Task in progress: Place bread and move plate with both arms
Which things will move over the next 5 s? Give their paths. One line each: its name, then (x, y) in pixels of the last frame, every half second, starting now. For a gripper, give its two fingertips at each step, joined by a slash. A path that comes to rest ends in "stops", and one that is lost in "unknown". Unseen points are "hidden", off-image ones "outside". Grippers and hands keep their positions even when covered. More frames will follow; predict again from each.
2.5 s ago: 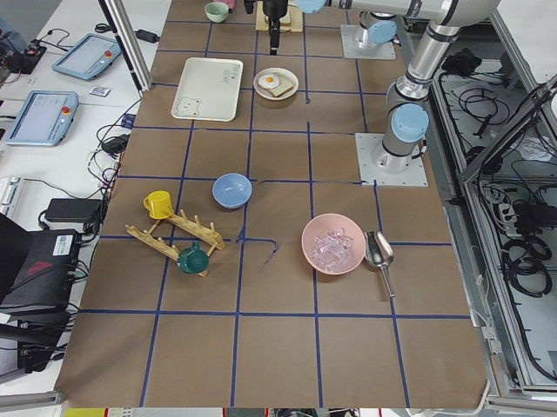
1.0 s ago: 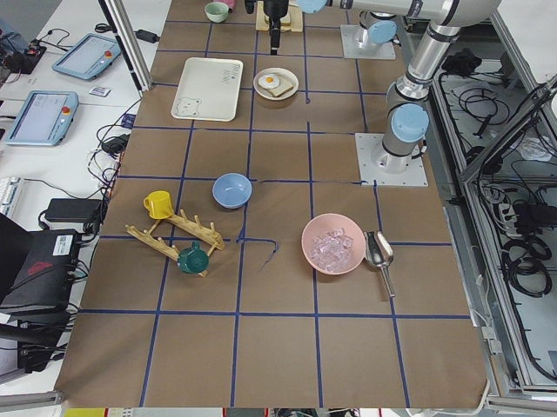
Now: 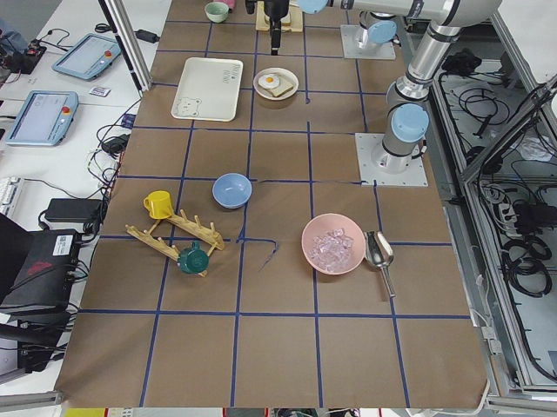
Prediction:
robot's right gripper: outside outside outside outside outside (266, 14)/(270, 4) (270, 20)/(273, 11) (269, 23)/(272, 15) (269, 24)/(272, 16) (270, 23)/(272, 19) (270, 19)/(270, 19)

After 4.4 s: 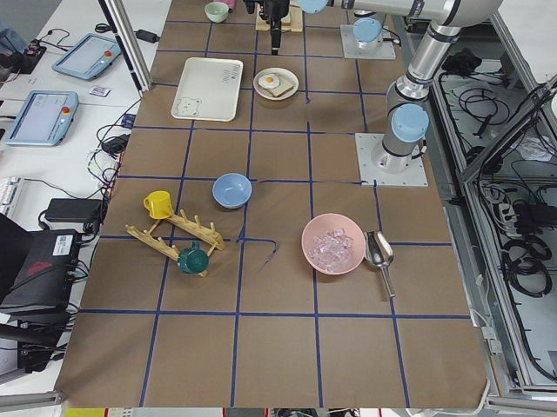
plain bread slice: (279, 17) (279, 17) (279, 17) (279, 17) (275, 20) (275, 34) (276, 49) (276, 65) (274, 74) (271, 81) (271, 82)
robot's right gripper: (270, 23)/(272, 19) (270, 20)/(270, 20) (267, 14)/(268, 13) (265, 8)/(266, 8) (265, 12)/(266, 12) (268, 29)/(269, 29) (271, 46)/(272, 46) (267, 58)/(267, 58) (265, 65)/(266, 64) (254, 67)/(262, 62) (252, 54)/(261, 46)

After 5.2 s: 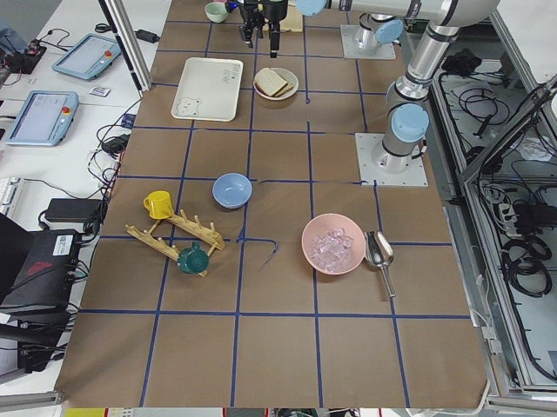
plain bread slice: (271, 82) (271, 82) (271, 82) (271, 82) (271, 82) (270, 82) (264, 81) (257, 79) (244, 74) (230, 68) (221, 72)
round cream plate: (276, 83) (276, 83) (276, 83) (276, 83) (276, 83) (276, 83) (270, 82) (264, 81) (250, 75) (236, 70) (228, 74)
bread slice with egg topping: (278, 85) (278, 85) hidden hidden hidden hidden hidden (265, 83) (251, 77) (238, 72) hidden
robot's left gripper: (274, 59)/(272, 42) (280, 72)/(273, 56) (287, 87)/(277, 75) (292, 100)/(281, 89) (290, 103)/(281, 93) (289, 103)/(284, 97) (285, 101)/(284, 100) (277, 92)/(277, 92) (265, 87)/(264, 86) (242, 86)/(242, 85) (223, 90)/(223, 89)
robot's right gripper: (253, 47)/(262, 37) (256, 22)/(262, 11) (267, 2)/outside outside outside outside outside outside outside outside outside

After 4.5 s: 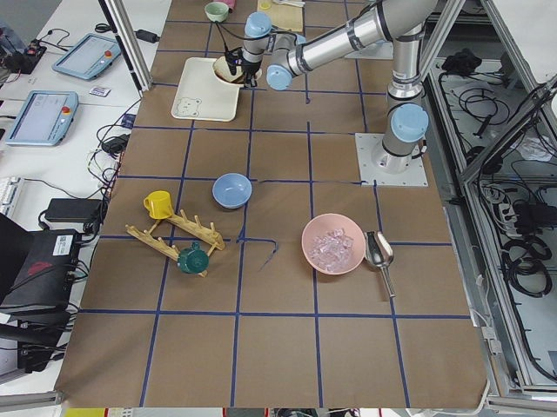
plain bread slice: (229, 68) (221, 73) (213, 77) (207, 81) stops
round cream plate: (235, 70) (227, 75) (220, 80) (214, 83) stops
bread slice with egg topping: (237, 71) hidden hidden hidden hidden (218, 85) stops
robot's left gripper: (241, 86)/(240, 86) (223, 91)/(222, 90) (222, 97)/(222, 96) (221, 103)/(219, 96) (223, 97)/(217, 78) (237, 78)/(231, 60) (261, 61)/(258, 42) (273, 60)/(274, 43) stops

